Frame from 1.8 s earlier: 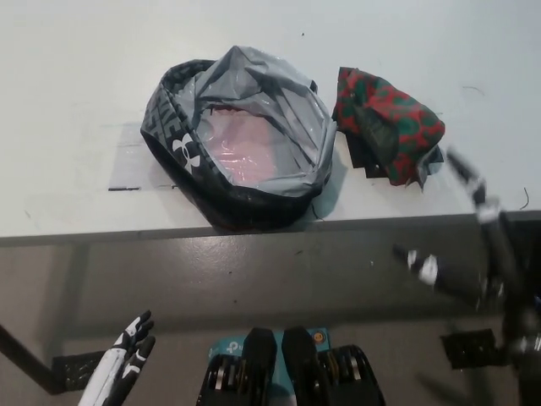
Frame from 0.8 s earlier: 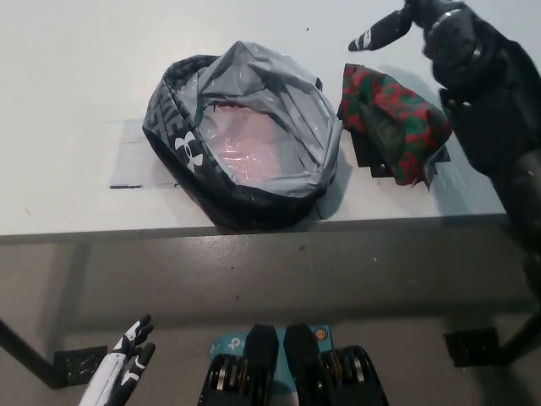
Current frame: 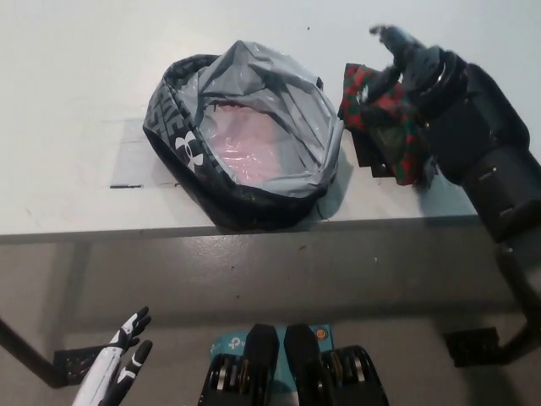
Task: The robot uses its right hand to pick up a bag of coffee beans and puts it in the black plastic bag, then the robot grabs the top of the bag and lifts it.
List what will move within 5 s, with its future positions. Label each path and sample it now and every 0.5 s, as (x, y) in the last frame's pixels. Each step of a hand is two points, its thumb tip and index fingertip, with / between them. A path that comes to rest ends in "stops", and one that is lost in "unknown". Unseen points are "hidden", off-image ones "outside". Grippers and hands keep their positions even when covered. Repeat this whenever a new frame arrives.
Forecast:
red and green coffee bag: (393, 124) (393, 124) (389, 124) (387, 122) (392, 123) (395, 102) hidden hidden (238, 17) (249, 28) (253, 41)
left robot hand: (150, 342)/(146, 308) (150, 342)/(145, 308) (150, 336)/(146, 302) (150, 333)/(147, 298) (150, 333)/(147, 299) (150, 335)/(146, 301) (150, 335)/(147, 302) (151, 335)/(148, 301) (152, 334)/(150, 301) (154, 333)/(153, 299) (156, 332)/(156, 296)
right robot hand: (359, 100)/(371, 30) (368, 140)/(390, 79) (369, 131)/(387, 83) (373, 119)/(395, 84) (387, 105)/(415, 91) (407, 82)/(420, 81) outside outside (254, 0)/(254, 0) (258, 1)/(262, 0) (261, 8)/(260, 0)

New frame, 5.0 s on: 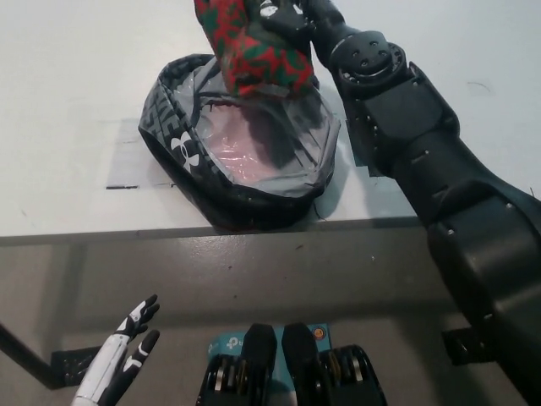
red and green coffee bag: (253, 41) (243, 58) (229, 72) (221, 80) stops
black plastic bag: (240, 138) (240, 138) (240, 137) (237, 127) (238, 130) (238, 132) stops
left robot hand: (156, 332)/(156, 296) (158, 328)/(157, 293) (161, 322)/(160, 286) (161, 321)/(160, 284) (161, 318)/(159, 282) (161, 318)/(159, 282) (162, 320)/(159, 285) stops
right robot hand: (261, 8)/(260, 0) (251, 26)/(254, 0) (238, 40)/(236, 12) (238, 70)/(237, 7) (251, 55)/(263, 3) (274, 41)/(292, 0) (297, 81)/(307, 22) (304, 113)/(312, 44) (292, 118)/(305, 50) (296, 115)/(310, 51) (299, 129)/(314, 75)

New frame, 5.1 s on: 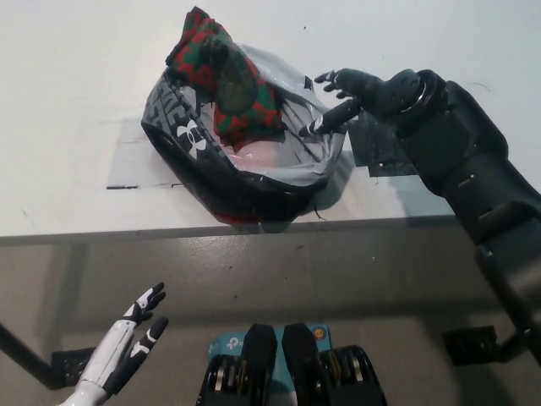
red and green coffee bag: (224, 79) (224, 80) (220, 80) (208, 83) (200, 92) (204, 85) (222, 68) (188, 39) (182, 28) (133, 29) (109, 62)
black plastic bag: (242, 135) (242, 135) (238, 125) (234, 102) (238, 95) (242, 80) (255, 55) (225, 27) (216, 17) (170, 17) (154, 41)
left robot hand: (166, 319)/(163, 284) (169, 313)/(166, 278) (171, 314)/(168, 278) (172, 314)/(169, 279) (174, 312)/(171, 277) (176, 312)/(173, 276) (178, 312)/(175, 277) (181, 313)/(178, 277) (187, 322)/(183, 285) (194, 325)/(191, 287) (214, 326)/(211, 286)
right robot hand: (300, 133)/(314, 80) (304, 136)/(323, 99) (299, 99)/(319, 69) (282, 45)/(303, 20) (252, 7)/(270, 0) (253, 3)/(270, 0) outside outside outside outside outside

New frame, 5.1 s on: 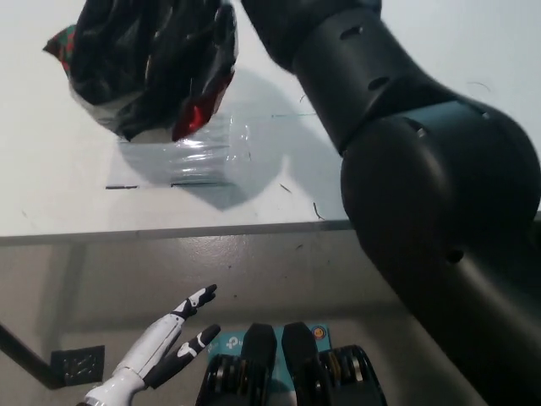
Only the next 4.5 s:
red and green coffee bag: (106, 69) (117, 138) (123, 134) stops
black plastic bag: (153, 47) (157, 122) (169, 137) (175, 140) stops
left robot hand: (218, 327)/(216, 286) (239, 330)/(237, 287) (242, 328)/(240, 285) (244, 330)/(242, 286) (245, 332)/(244, 288) (245, 337)/(244, 293) (241, 339)/(239, 298) (237, 334)/(234, 296) (224, 325)/(221, 288) (201, 308)/(199, 275)
right robot hand: outside (139, 13)/(158, 3) (162, 37)/(190, 16) (190, 38)/(233, 14) (197, 14)/(241, 0) outside outside (371, 140)/(395, 93) (401, 286)/(429, 209) (396, 357)/(431, 273)

